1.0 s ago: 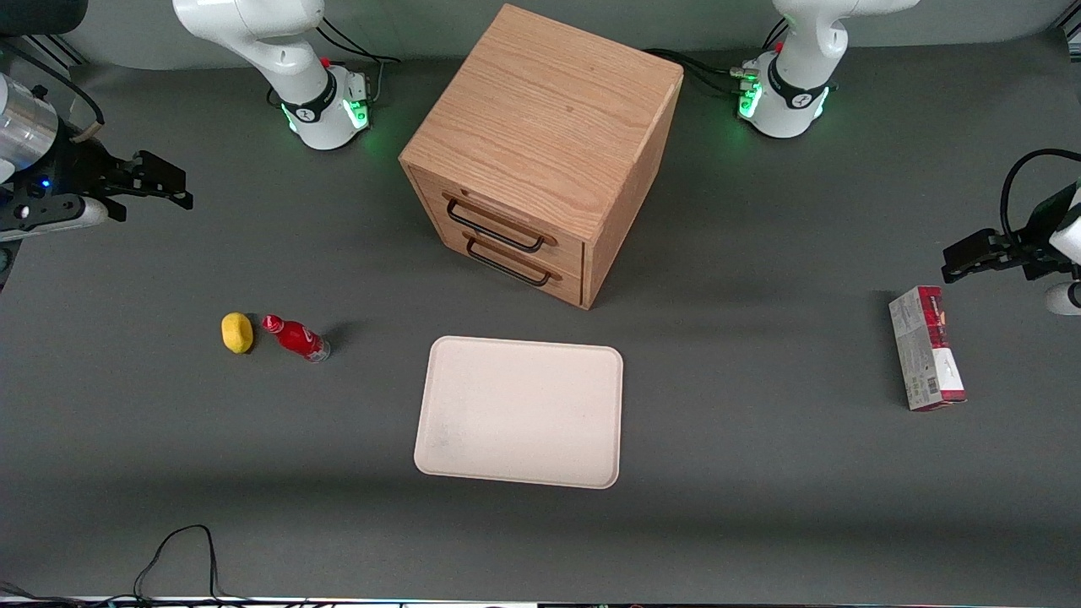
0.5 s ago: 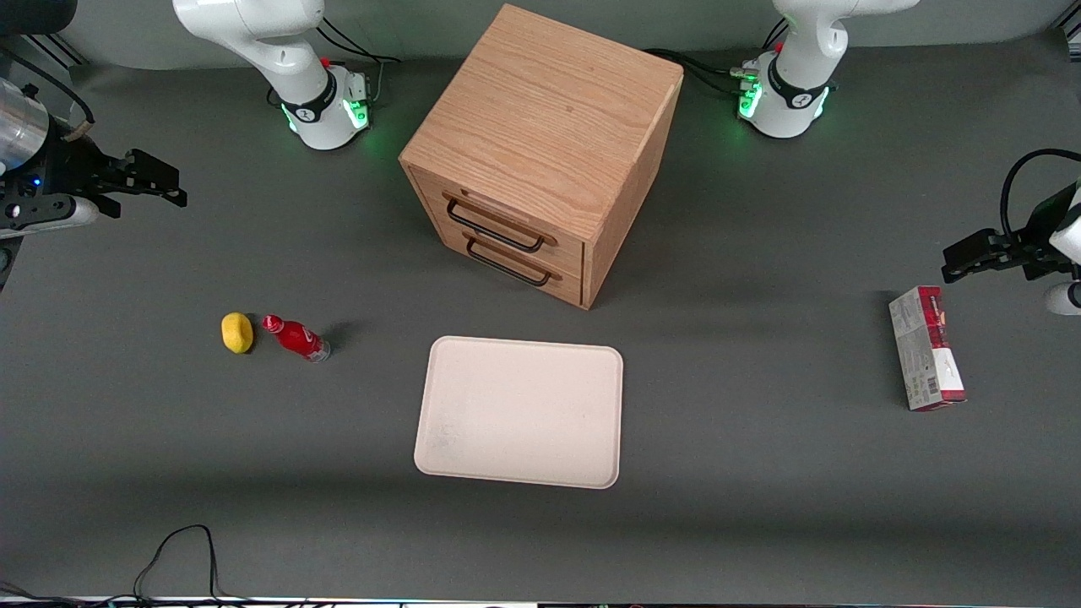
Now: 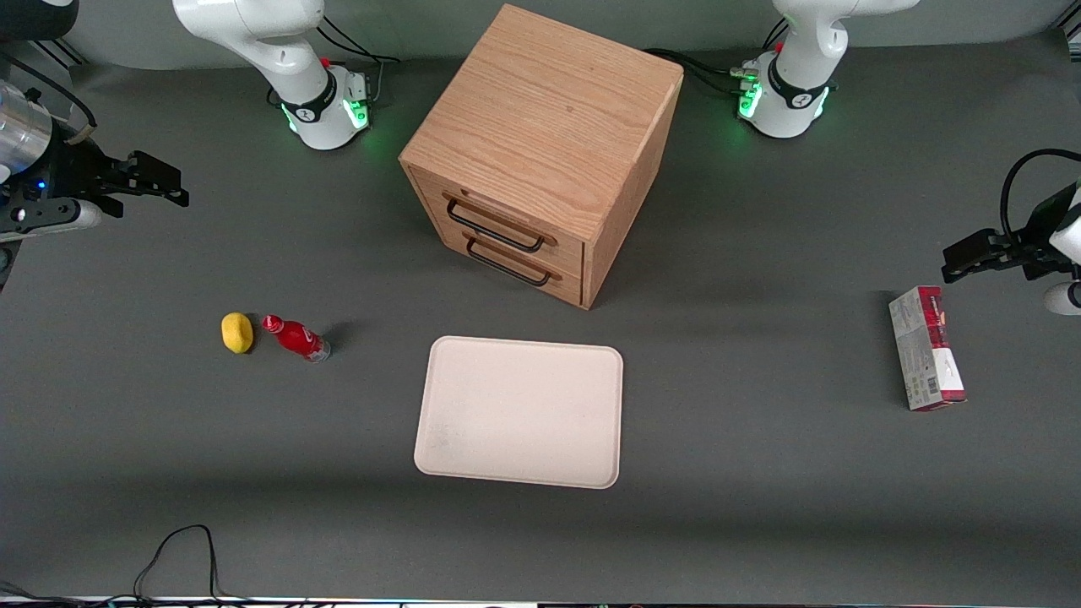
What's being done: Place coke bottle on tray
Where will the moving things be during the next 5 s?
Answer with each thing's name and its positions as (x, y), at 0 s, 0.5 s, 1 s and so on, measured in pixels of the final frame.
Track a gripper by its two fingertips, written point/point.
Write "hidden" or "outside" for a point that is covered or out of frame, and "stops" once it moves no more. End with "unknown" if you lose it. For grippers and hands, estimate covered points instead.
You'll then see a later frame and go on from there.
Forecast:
red coke bottle: (297, 338) (297, 338) (297, 338) (297, 338) (297, 338) (297, 338) (297, 338) (297, 338) (297, 338) (296, 338) (241, 298)
gripper: (126, 211)/(186, 201) (127, 220)/(187, 211) (145, 280)/(207, 273) (167, 311)/(226, 304) (198, 319)/(253, 313) (252, 330)/(300, 324) (258, 327)/(306, 320) (262, 326)/(301, 320) (274, 325)/(290, 323) (271, 325)/(287, 323) (208, 289)/(227, 287)

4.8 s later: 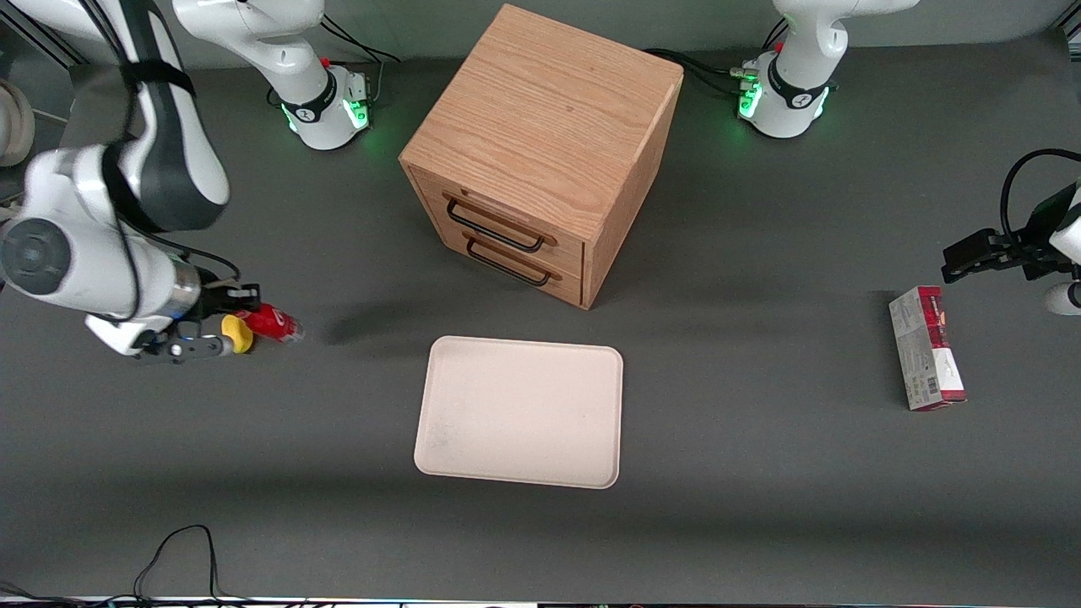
red coke bottle: (267, 321) (207, 268) (236, 296) (280, 336) (388, 411) (427, 438) stops
gripper: (241, 310)/(259, 308) (157, 243)/(179, 241) (157, 252)/(179, 250) (249, 327)/(269, 327) (382, 400)/(398, 405) (413, 418)/(429, 423) (411, 420)/(429, 426) (394, 416)/(442, 431) (347, 401)/(400, 413) (235, 302)/(293, 301) (163, 223)/(223, 214)

